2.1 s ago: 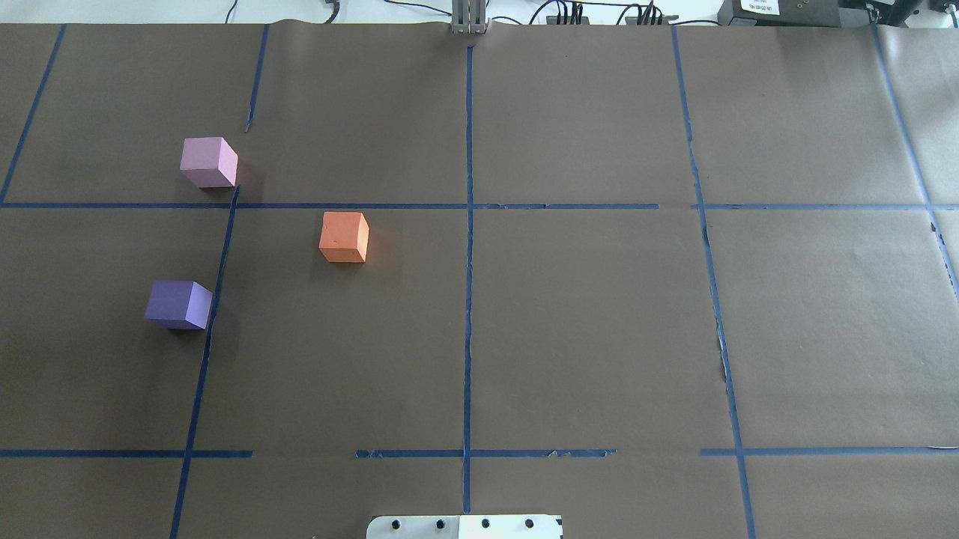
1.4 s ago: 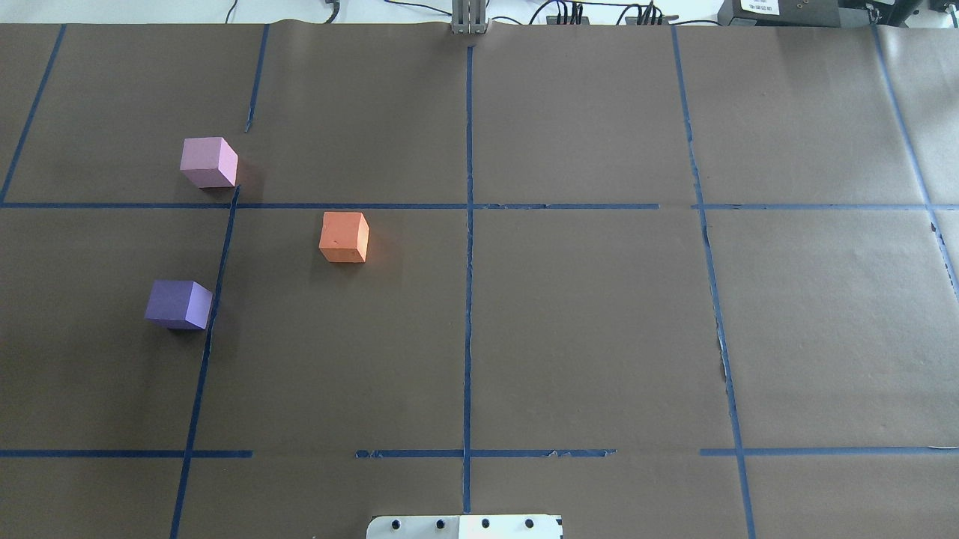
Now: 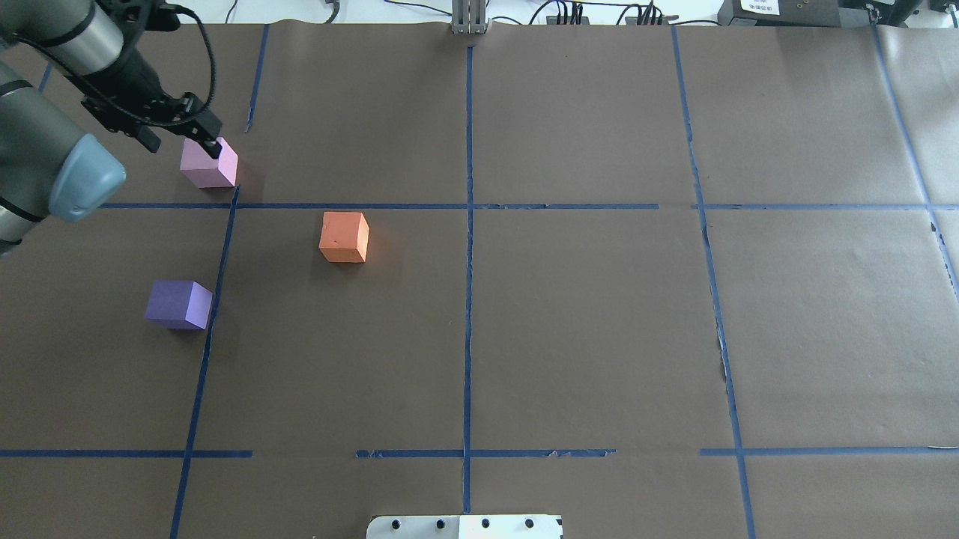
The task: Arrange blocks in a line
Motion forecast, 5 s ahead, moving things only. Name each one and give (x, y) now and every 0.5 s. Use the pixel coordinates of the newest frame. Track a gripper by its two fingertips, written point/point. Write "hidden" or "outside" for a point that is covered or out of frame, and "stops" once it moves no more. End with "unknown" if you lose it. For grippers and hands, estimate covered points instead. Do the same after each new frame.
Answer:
orange cube: (345, 237) (345, 237) (345, 237) (345, 237) (345, 237) (345, 237) (345, 235) (345, 220) (231, 172) (183, 177) (170, 192)
robot's left gripper: (162, 149)/(218, 156) (253, 171)/(313, 174) (290, 204)/(348, 205) (308, 224)/(364, 226) (315, 232)/(369, 234) (319, 238)/(368, 241) (332, 247)/(367, 249) (325, 216)/(358, 217) (228, 175)/(261, 177) (154, 188)/(186, 192) (156, 200)/(188, 203)

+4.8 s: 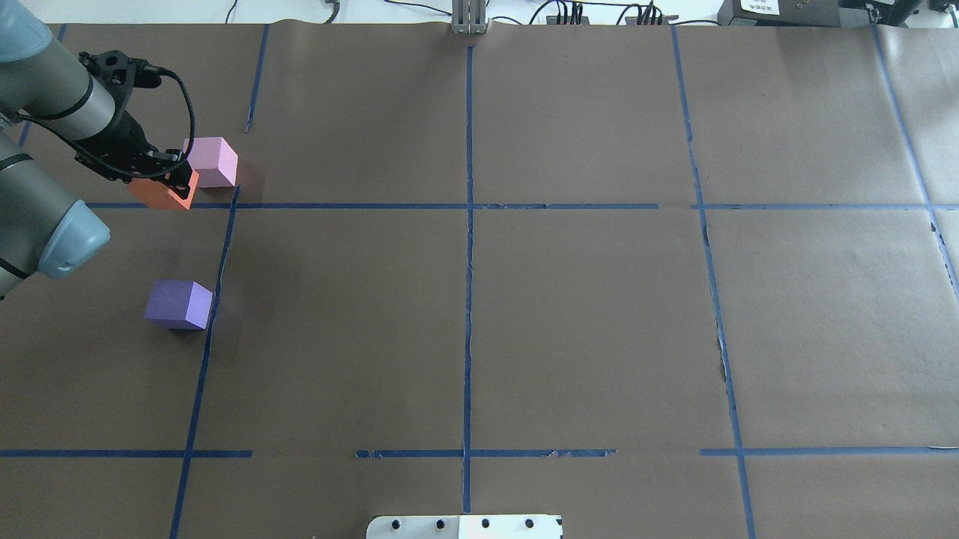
orange cube: (163, 184) (178, 201) (189, 214) (192, 221) stops
robot's left gripper: (154, 196)/(186, 199) (165, 209)/(196, 211) (182, 225)/(213, 226) (183, 230)/(213, 232) (181, 232)/(211, 234) (181, 233)/(211, 234) (182, 235)/(211, 236) (183, 236)/(213, 237) (185, 237)/(214, 238) (179, 237)/(218, 238) (173, 233)/(223, 235)

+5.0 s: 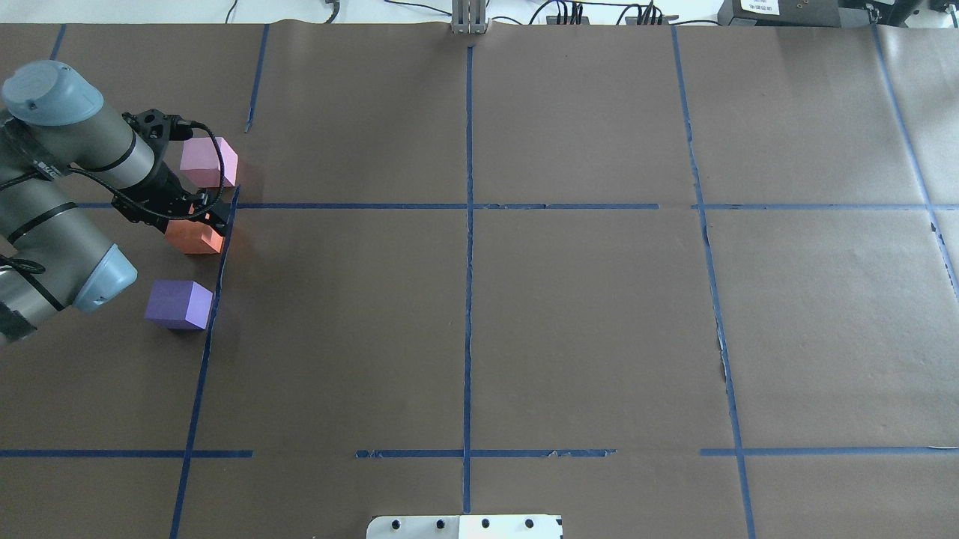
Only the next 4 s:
robot's left gripper: (173, 232)/(223, 234) (121, 205)/(176, 205) (44, 177)/(108, 173) outside outside outside outside outside outside

